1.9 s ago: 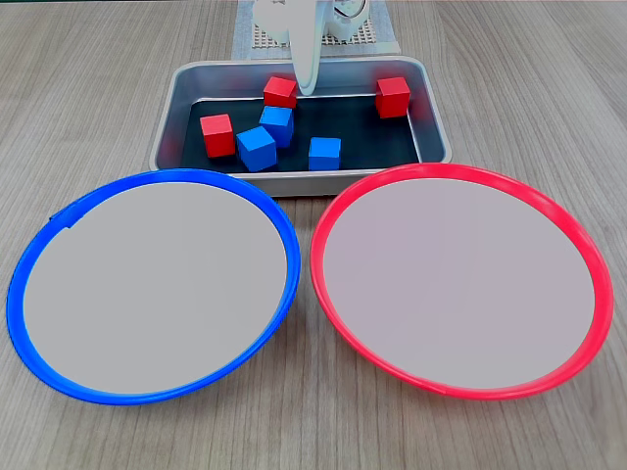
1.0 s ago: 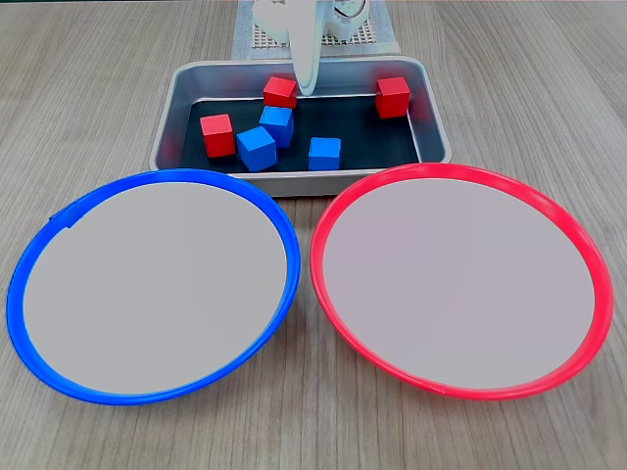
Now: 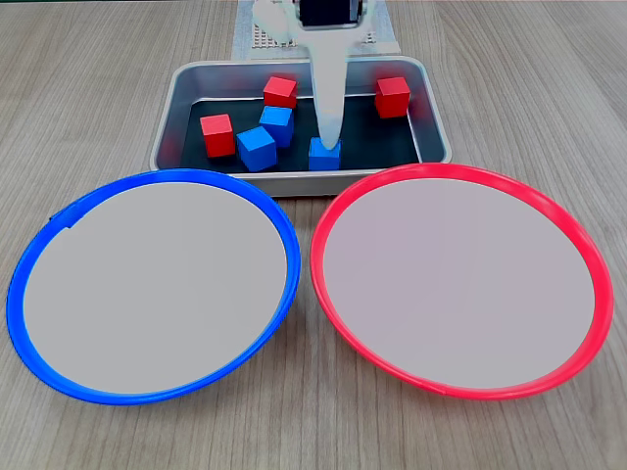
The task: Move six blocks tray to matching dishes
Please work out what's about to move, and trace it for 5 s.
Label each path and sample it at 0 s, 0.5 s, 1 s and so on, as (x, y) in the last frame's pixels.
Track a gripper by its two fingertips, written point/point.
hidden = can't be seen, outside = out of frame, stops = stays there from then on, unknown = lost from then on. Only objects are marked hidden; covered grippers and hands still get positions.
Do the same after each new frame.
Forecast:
blue block: (324, 156) (320, 141) (216, 145) (184, 289) (182, 324) (182, 324) (182, 324) (182, 324) (180, 327) (178, 330) (177, 332)
blue block: (276, 126) (276, 126) (276, 126) (276, 126) (276, 126) (276, 126) (285, 106) (191, 211) (191, 241) (191, 272) (191, 290)
blue block: (257, 149) (257, 149) (257, 149) (257, 149) (257, 149) (257, 149) (255, 156) (255, 156) (255, 156) (255, 156) (240, 172)
white robot gripper: (327, 125)/(330, 148) (320, 126)/(321, 152) (217, 134)/(214, 159) (183, 184)/(217, 203) (215, 160)/(260, 172) (257, 116)/(306, 120) (266, 103)/(306, 108) (180, 196)/(206, 220) (204, 174)/(226, 200) (228, 153)/(247, 179) (235, 131)/(250, 155)

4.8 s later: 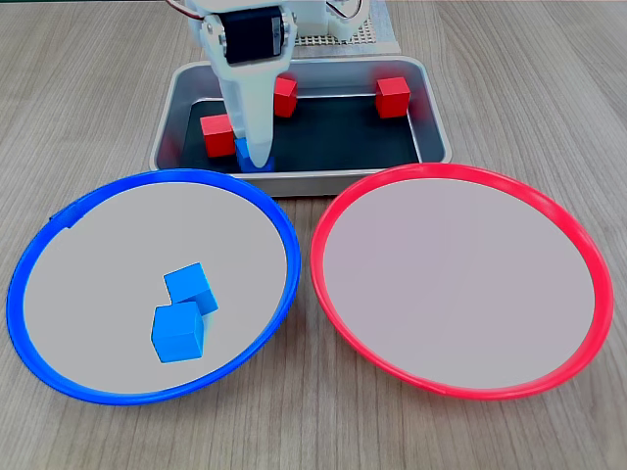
blue block: (255, 156) (217, 197) (180, 239) (142, 280) stops
red block: (218, 136) (217, 136) (216, 136) (215, 136) (298, 163) (381, 190) (448, 220) (449, 264) (450, 308) (451, 317) (451, 317)
red block: (280, 97) (280, 97) (280, 97) (280, 97) (280, 97) (280, 97) (280, 97) (280, 97) (280, 97) (319, 111) (367, 128)
white robot gripper: (243, 140)/(260, 166) (224, 117)/(237, 139) (205, 94)/(214, 111) (186, 70)/(191, 83) (270, 116)/(293, 131) (353, 162)/(395, 179) (406, 187)/(462, 205) (334, 131)/(386, 142) (262, 74)/(310, 79) (289, 88)/(335, 95) (340, 120)/(385, 131)

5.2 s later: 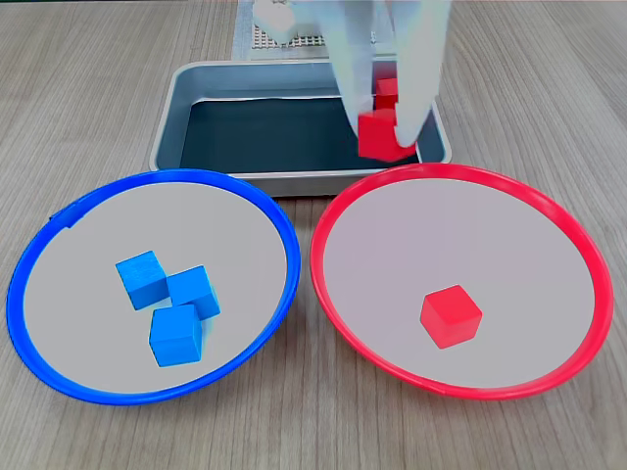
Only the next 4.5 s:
red block: (451, 317) (459, 323) (459, 323) (459, 323) (459, 323) (459, 323) (459, 323) (458, 335) stops
red block: (386, 135) (418, 286) (422, 291) (422, 291) (422, 291) (422, 291) (422, 291) (411, 293) stops
red block: (393, 98) hidden (393, 98) (393, 98) (393, 98) (389, 97) (404, 151) (461, 281) stops
white robot gripper: (361, 133)/(406, 145) (408, 191)/(464, 204) (333, 71)/(342, 79) (360, 73)/(378, 97) (372, 79)/(395, 110) (375, 87)/(391, 111) (379, 148)/(416, 158) (478, 195)/(567, 184) (373, 130)/(407, 129) (310, 91)/(312, 96)

